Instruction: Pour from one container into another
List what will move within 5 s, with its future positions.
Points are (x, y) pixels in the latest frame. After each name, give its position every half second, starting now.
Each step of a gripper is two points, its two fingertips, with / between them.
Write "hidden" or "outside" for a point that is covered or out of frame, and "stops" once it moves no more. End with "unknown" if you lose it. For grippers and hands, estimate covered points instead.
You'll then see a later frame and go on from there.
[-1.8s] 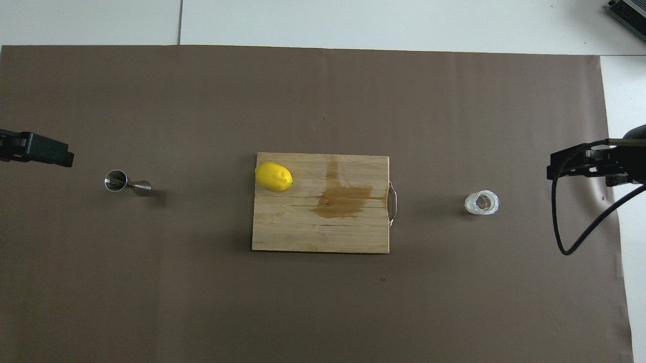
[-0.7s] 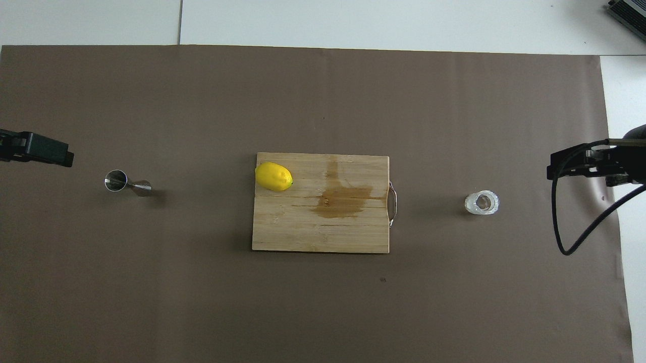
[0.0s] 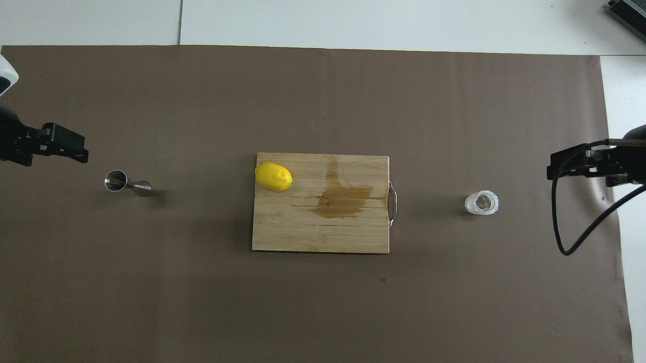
robot's left gripper: (82, 156)/(29, 159) (61, 154)/(18, 173) (62, 153)/(31, 186) (64, 152)/(51, 193) (83, 158)/(78, 198) (100, 164)/(96, 201) (112, 170)/(109, 207) (120, 171)/(119, 209) (120, 168)/(121, 206) (120, 165)/(123, 203) (121, 164)/(124, 201)

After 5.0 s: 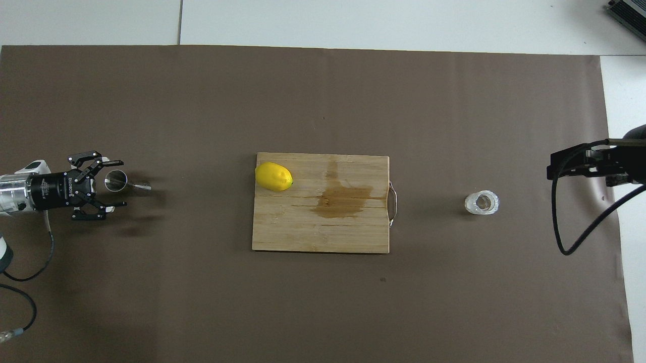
steel jigger: (127, 184) (127, 184) (127, 184) (127, 184) (127, 184) (126, 182) (125, 175) (135, 162) (171, 155) (221, 154) (274, 156)
robot's left gripper: (121, 164)/(124, 201) (122, 164)/(125, 202) (127, 170)/(129, 196) (127, 171)/(129, 195) (128, 173)/(130, 192) (128, 172)/(129, 189) (126, 164)/(128, 182) (135, 150)/(137, 169) (171, 141)/(173, 161) (229, 137)/(236, 156) (281, 138)/(291, 156)

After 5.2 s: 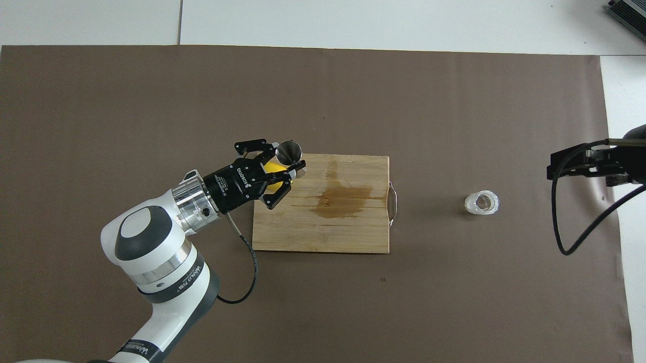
steel jigger: (290, 157) (323, 174) (337, 188) (343, 196) (344, 200) stops
robot's left gripper: (292, 142)/(302, 159) (325, 162)/(337, 178) (337, 175)/(348, 191) (345, 185)/(355, 201) (345, 188)/(354, 203) (345, 188)/(354, 204) (342, 186)/(355, 207) (331, 180)/(352, 213) (323, 176)/(343, 209) (319, 178)/(336, 213) (320, 178)/(332, 215)

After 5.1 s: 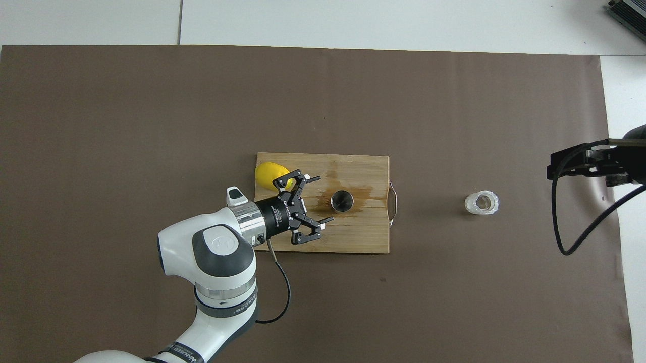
robot's left gripper: (319, 177)/(331, 214) (313, 174)/(323, 211) (291, 163)/(292, 204) (239, 154)/(230, 196) (196, 140)/(179, 182) (153, 129)/(125, 167) (112, 118)/(70, 148) (84, 124)/(33, 132) (64, 142)/(11, 136) (66, 151)/(12, 147) (83, 160)/(29, 158)
robot's right gripper: (606, 179)/(552, 172) (606, 179)/(552, 172) (606, 179)/(552, 172) (606, 179)/(552, 172) (606, 179)/(552, 172) (606, 179)/(552, 172) (606, 179)/(553, 172) (597, 169)/(547, 176) (564, 173)/(527, 195) (544, 176)/(517, 204) (524, 177)/(511, 210)

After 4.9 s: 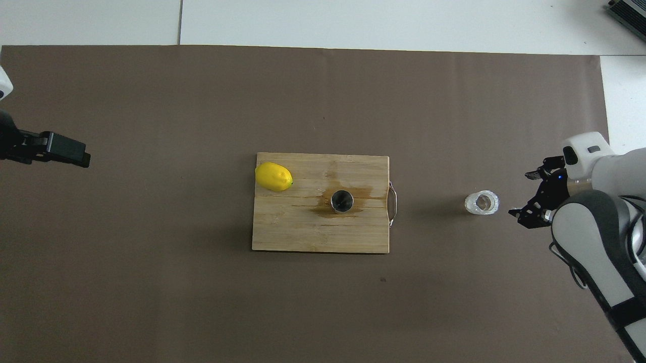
small clear glass: (481, 203) (481, 203) (481, 203) (481, 203) (481, 203) (481, 203) (481, 202) (471, 189) (449, 171) (415, 164) (392, 166)
robot's left gripper: (83, 160)/(29, 157) (76, 156)/(20, 154) (63, 157)/(3, 155) (66, 157)/(8, 155) (64, 157)/(6, 155) (62, 158)/(3, 154) (63, 158)/(4, 154) stops
robot's right gripper: (528, 177)/(513, 210) (512, 181)/(506, 215) (503, 186)/(500, 220) (490, 187)/(489, 220) (479, 186)/(478, 219) (479, 186)/(478, 218) (476, 193)/(475, 211) (469, 181)/(467, 199) (445, 162)/(441, 181) (417, 155)/(410, 175) (401, 157)/(395, 177)

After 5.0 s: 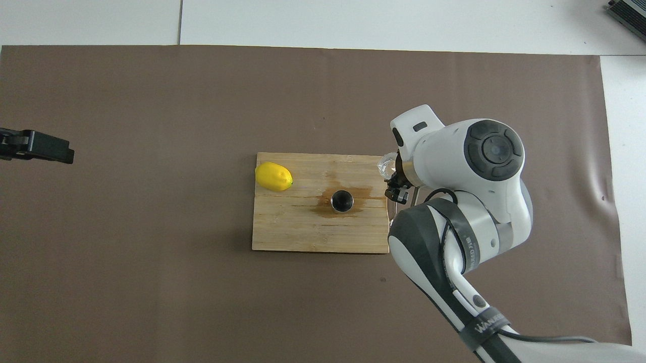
small clear glass: (392, 166) (379, 171) hidden (376, 177) (374, 181) (373, 185) (374, 188) (374, 187) (370, 189) (367, 193) (366, 196)
robot's right gripper: (401, 157)/(395, 177) (392, 159)/(388, 180) (380, 165)/(379, 187) (376, 165)/(378, 187) (374, 167)/(378, 188) (373, 170)/(378, 191) (374, 172)/(381, 193) (376, 169)/(382, 190) (372, 170)/(379, 190) (368, 173)/(376, 192) (369, 176)/(377, 195)

